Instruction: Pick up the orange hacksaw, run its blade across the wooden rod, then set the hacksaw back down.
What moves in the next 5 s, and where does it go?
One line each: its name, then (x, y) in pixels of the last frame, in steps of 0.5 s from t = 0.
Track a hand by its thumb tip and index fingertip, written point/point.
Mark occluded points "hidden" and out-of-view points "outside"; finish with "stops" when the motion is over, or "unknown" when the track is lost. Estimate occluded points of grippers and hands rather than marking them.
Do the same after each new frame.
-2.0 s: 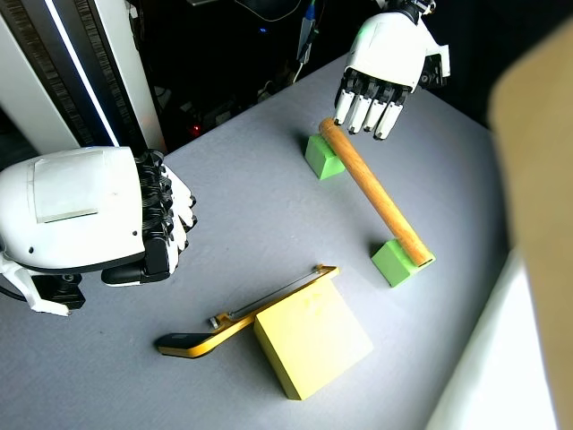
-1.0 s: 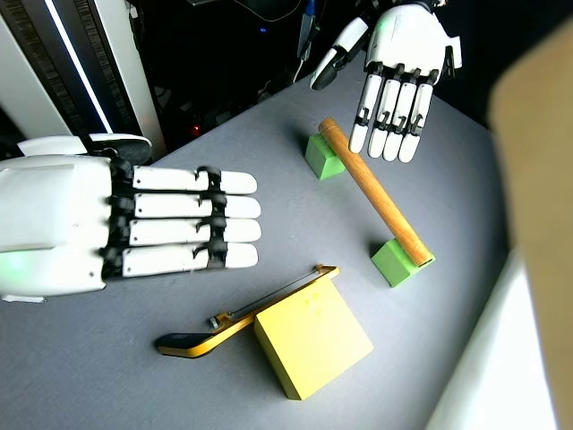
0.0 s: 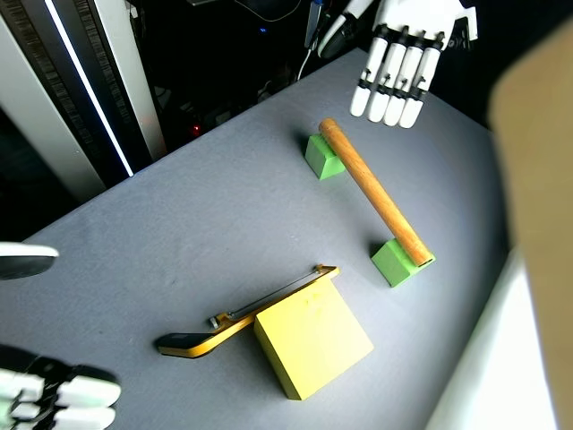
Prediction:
left robot hand: (56, 255)/(119, 390) (62, 287)/(127, 406) (68, 318)/(135, 423) (105, 340)/(177, 428) (141, 340)/(216, 428) (138, 334)/(223, 428) (154, 316)/(235, 397) (160, 310)/(235, 385) (166, 312)/(237, 384) (177, 310)/(246, 380) (193, 302)/(262, 371)
right robot hand: (321, 56)/(355, 115) (318, 57)/(350, 118) (316, 59)/(344, 121) (313, 63)/(339, 125) (306, 63)/(328, 127) (304, 70)/(326, 132) stops

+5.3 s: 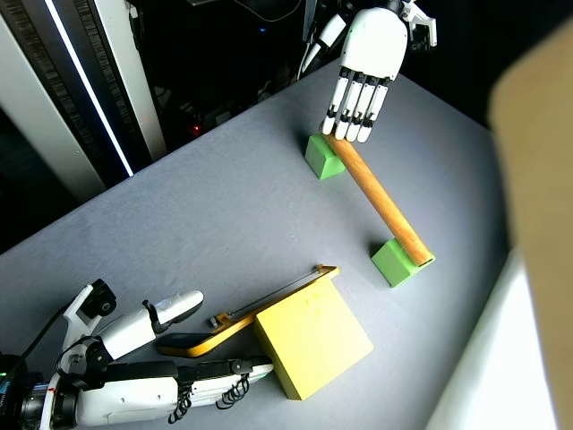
orange hacksaw: (244, 314) (244, 314) (244, 314) (232, 304) (221, 293) (213, 281) (223, 268) (228, 246) (237, 234) (271, 243) (307, 245)
left robot hand: (202, 297)/(271, 365) (206, 296)/(275, 364) (205, 295)/(275, 362) (202, 299)/(253, 341) (198, 304)/(231, 320) (196, 303)/(215, 299) (199, 284)/(223, 282) (192, 259)/(218, 260) (192, 243)/(218, 246) (229, 250)/(256, 254) (267, 250)/(296, 254)

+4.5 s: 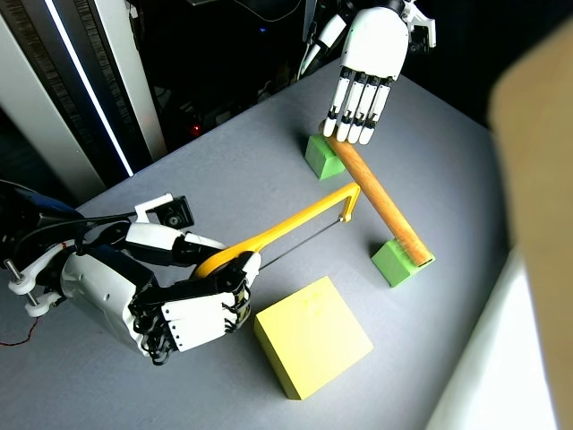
orange hacksaw: (271, 243) (307, 245) (313, 242) (333, 251) (339, 229) (343, 214) (345, 218) (345, 200) (349, 196) (353, 192) (361, 191)
left robot hand: (229, 250)/(256, 254) (267, 250)/(296, 254) (270, 243)/(300, 249) (282, 245)/(311, 256) (292, 226)/(320, 235) (302, 213)/(328, 220) (309, 217)/(333, 224) (312, 201)/(335, 207) (316, 197)/(338, 202) (320, 192)/(342, 198) (328, 194)/(350, 199)

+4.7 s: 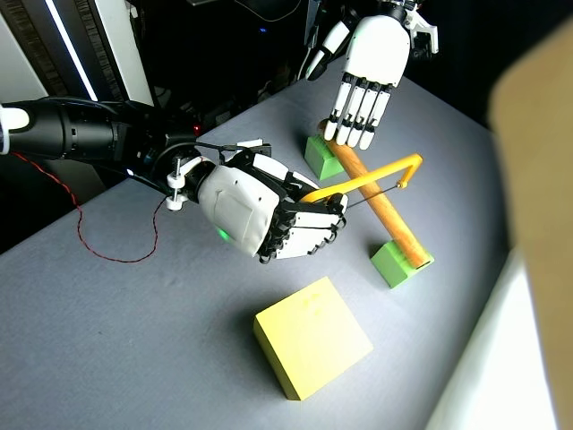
orange hacksaw: (355, 190) (366, 192) (377, 194) (383, 187) (376, 185) (348, 187) (305, 194) (262, 200) (236, 202) (223, 218) (200, 230)
left robot hand: (321, 191)/(344, 196) (333, 196)/(354, 201) (345, 202)/(364, 207) (351, 192)/(372, 200) (345, 187)/(367, 195) (317, 185)/(339, 193) (273, 184)/(295, 193) (229, 183)/(251, 193) (199, 187)/(212, 199) (192, 195)/(201, 213) (166, 212)/(172, 230)

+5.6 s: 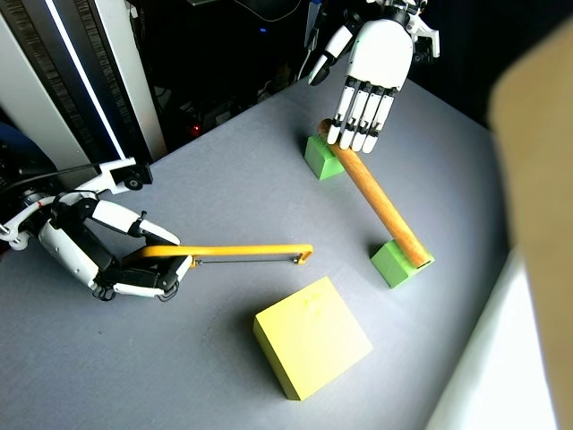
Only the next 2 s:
orange hacksaw: (215, 255) (229, 258) stops
left robot hand: (179, 242)/(191, 258) (190, 228)/(210, 283) (195, 201)/(229, 259) (200, 169)/(249, 223) (203, 150)/(261, 201)
right robot hand: (311, 84)/(331, 143) (311, 84)/(331, 143) (311, 88)/(332, 146) (312, 93)/(332, 149) (312, 96)/(332, 151)

